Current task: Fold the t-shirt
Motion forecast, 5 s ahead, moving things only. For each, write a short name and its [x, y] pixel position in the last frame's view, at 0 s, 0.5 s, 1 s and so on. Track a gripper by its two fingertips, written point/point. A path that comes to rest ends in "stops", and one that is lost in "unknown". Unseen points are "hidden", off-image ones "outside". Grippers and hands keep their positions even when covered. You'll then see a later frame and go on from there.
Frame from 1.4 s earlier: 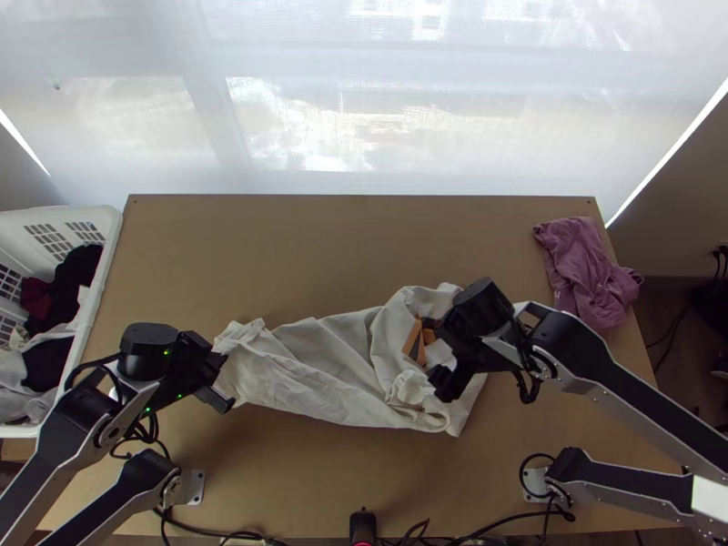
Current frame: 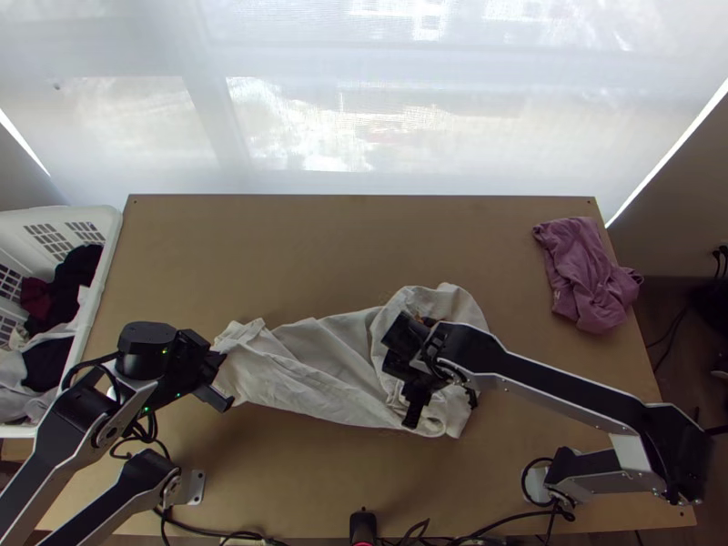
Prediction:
white printed t-shirt: [358, 364] [358, 358] [358, 352] [350, 322] [344, 262] [355, 216] [365, 218] [370, 217] [370, 258] [372, 284] [376, 293]
robot's left gripper: [226, 358]/[226, 358] [226, 356]/[226, 356] [219, 333]/[219, 333] [181, 244]/[181, 244] [114, 124]/[114, 124] [79, 55]/[79, 55] [92, 69]/[92, 69] [20, 67]/[20, 67] outside [69, 212]/[69, 212] [201, 198]/[201, 198]
robot's right gripper: [406, 390]/[406, 389] [420, 353]/[420, 353] [468, 299]/[468, 298] [514, 231]/[514, 231] [605, 154]/[605, 154] [708, 133]/[708, 133] outside outside outside outside [606, 159]/[606, 159]

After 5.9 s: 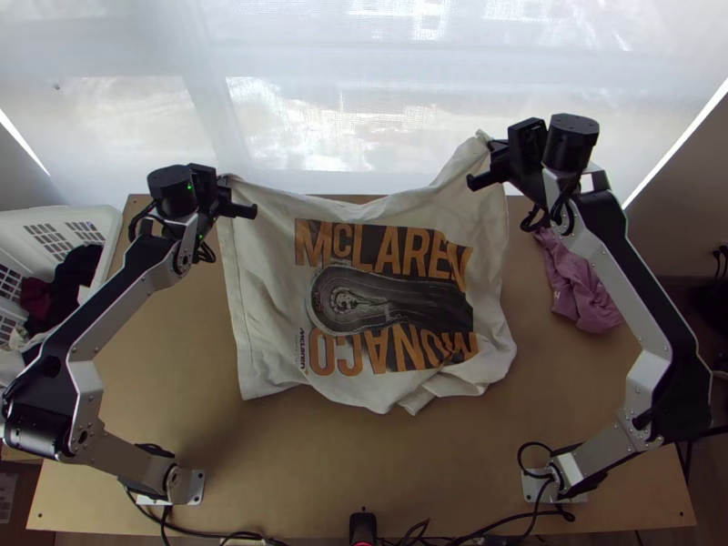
white printed t-shirt: [371, 291] [370, 290] [371, 286] [369, 286] [369, 288] [368, 291] [367, 296] [367, 304] [367, 309] stops
robot's left gripper: [228, 177]/[228, 177] [236, 175]/[236, 175] [247, 179]/[247, 179] [237, 187]/[237, 187] [238, 193]/[238, 193] [235, 198]/[235, 198] [232, 214]/[232, 214] [232, 234]/[232, 234] [234, 254]/[234, 254] [242, 267]/[242, 267] [236, 274]/[253, 279]
robot's right gripper: [487, 139]/[487, 139] [474, 139]/[474, 139] [463, 139]/[463, 139] [461, 144]/[461, 144] [467, 160]/[467, 160] [478, 175]/[478, 175] [488, 196]/[488, 196] [492, 225]/[492, 225] [490, 250]/[490, 250] [485, 270]/[485, 270] [475, 276]/[503, 267]

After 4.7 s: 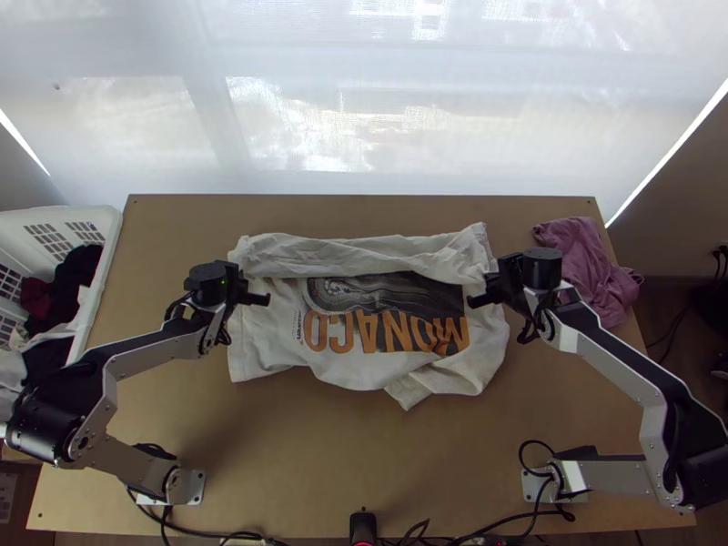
robot's left gripper: [244, 272]/[244, 272] [227, 278]/[253, 284] [212, 340]/[240, 347] [221, 377]/[245, 380] [236, 377]/[251, 379] [240, 364]/[241, 364] [233, 350]/[234, 350] [228, 347]/[228, 347] stops
robot's right gripper: [484, 273]/[485, 273] [478, 271]/[515, 261] [500, 273]/[543, 263] [509, 291]/[554, 280] [511, 308]/[557, 295] [495, 343]/[536, 323] [454, 384]/[482, 348] [419, 418]/[434, 375] [398, 428]/[407, 389] [399, 409]/[403, 396] [437, 367]/[438, 367]

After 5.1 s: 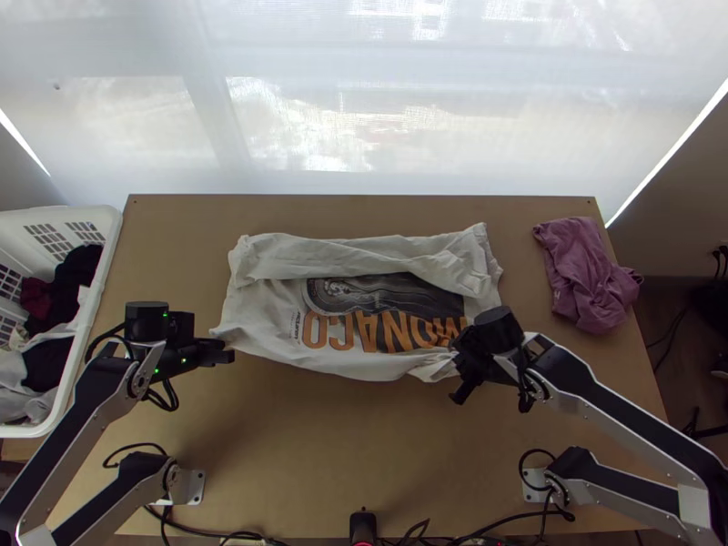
white printed t-shirt: [366, 306] [367, 311] [367, 307] [368, 309] [370, 315] [371, 314] [371, 305] [370, 299] [370, 290] [370, 285] [370, 283]
robot's left gripper: [223, 346]/[224, 346] [222, 348]/[222, 348] [217, 364]/[218, 364] [211, 372]/[211, 372] [203, 379]/[203, 379] [204, 369]/[204, 370] [215, 325]/[215, 325] [213, 297]/[213, 297] [216, 283]/[216, 283] [219, 272]/[219, 272] [218, 269]/[218, 269]
robot's right gripper: [449, 361]/[449, 361] [494, 353]/[494, 353] [517, 353]/[517, 352] [534, 357]/[534, 357] [551, 361]/[551, 361] [549, 351]/[549, 351] [522, 290]/[522, 290] [508, 244]/[508, 244] [492, 213]/[492, 213] [475, 204]/[475, 204] [465, 199]/[465, 199]

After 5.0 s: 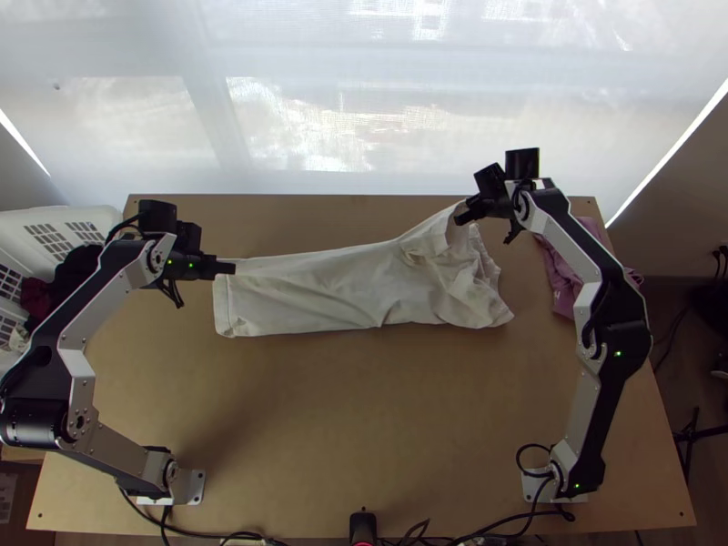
robot's left gripper: [218, 269]/[218, 269] [215, 273]/[215, 273] [211, 277]/[228, 277] [198, 289]/[226, 288] [208, 298]/[234, 296] [214, 300]/[240, 298] [227, 299]/[251, 298] [233, 302]/[255, 300] [228, 304]/[244, 303] [239, 306]/[241, 306] [252, 275]/[253, 275]
robot's right gripper: [465, 199]/[465, 199] [457, 201]/[457, 201] [448, 223]/[473, 212] [430, 205]/[464, 189] [392, 256]/[421, 234] [385, 282]/[411, 261] stops

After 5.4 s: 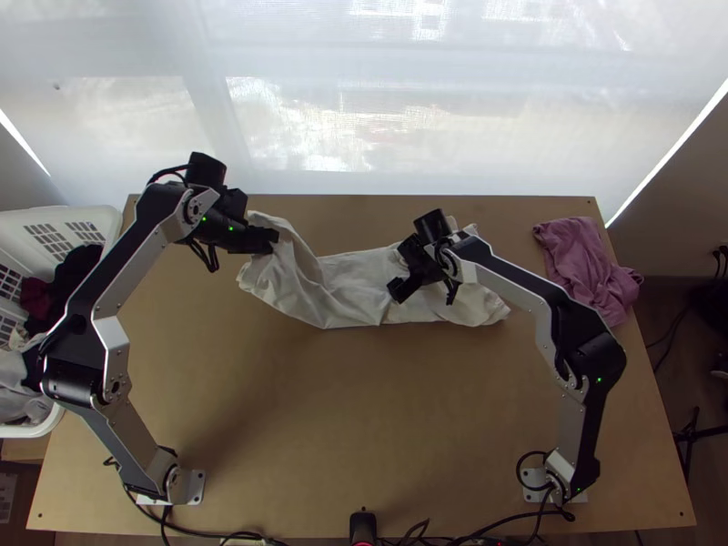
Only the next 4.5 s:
white printed t-shirt: [373, 279] [390, 271] [412, 267] [423, 267] [433, 269] [439, 274] [441, 275] [442, 274] [438, 277] [431, 281]
robot's left gripper: [269, 253]/[271, 253] [310, 219]/[311, 220] [360, 214]/[362, 215] [416, 219]/[417, 219] [460, 226]/[461, 226] [476, 255]/[477, 255] [451, 232]/[471, 239] [407, 264]/[431, 277] [389, 301]/[410, 319] [363, 301]/[385, 318]
robot's right gripper: [386, 290]/[411, 268] [387, 287]/[413, 265] [418, 257]/[450, 236] [477, 250]/[515, 232] [500, 267]/[542, 249] [508, 269]/[552, 251] [511, 271]/[556, 253] [516, 270]/[562, 253] [517, 284]/[562, 267] [492, 289]/[532, 266]

